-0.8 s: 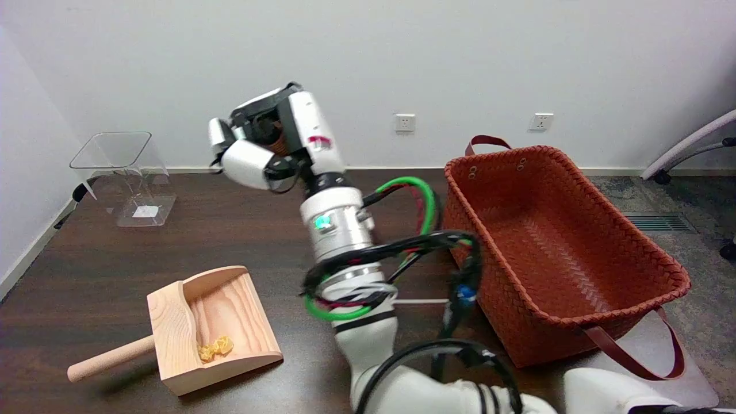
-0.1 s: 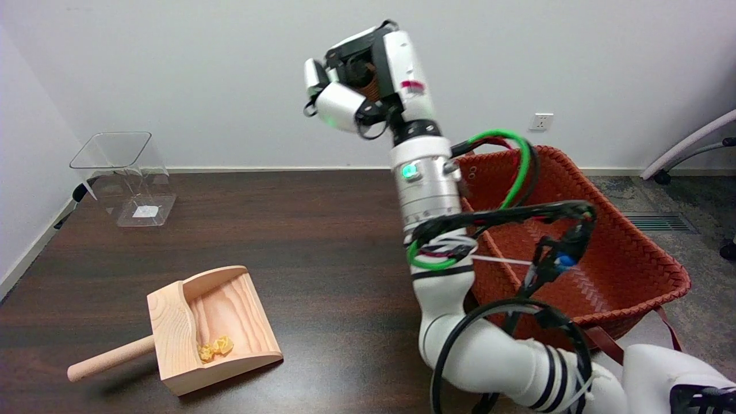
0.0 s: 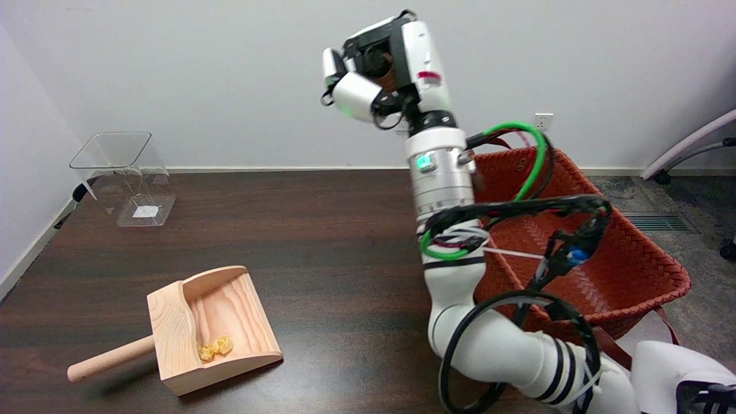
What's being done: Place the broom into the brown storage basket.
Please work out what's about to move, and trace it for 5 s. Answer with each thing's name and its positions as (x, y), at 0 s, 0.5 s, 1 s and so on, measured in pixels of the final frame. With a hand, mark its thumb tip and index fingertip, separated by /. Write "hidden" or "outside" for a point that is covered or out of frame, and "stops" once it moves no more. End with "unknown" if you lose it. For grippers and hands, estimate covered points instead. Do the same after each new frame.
small broom with brown handle: (425, 151) (468, 148) (493, 187) (506, 206) (518, 225) (527, 242) (528, 250) (525, 248) stops
brown woven storage basket: (561, 251) (561, 251) (561, 251) (561, 251) (561, 251) (561, 251) (570, 250) (576, 250) stops
white five-fingered robot hand: (329, 49)/(348, 56) (382, 47)/(401, 53) (422, 92)/(440, 100) (442, 111)/(460, 120) (463, 129)/(480, 141) (478, 148)/(495, 161) (481, 158)/(497, 172) (476, 154)/(491, 145) (470, 132)/(514, 85) (493, 98)/(552, 41) (537, 77)/(595, 25)

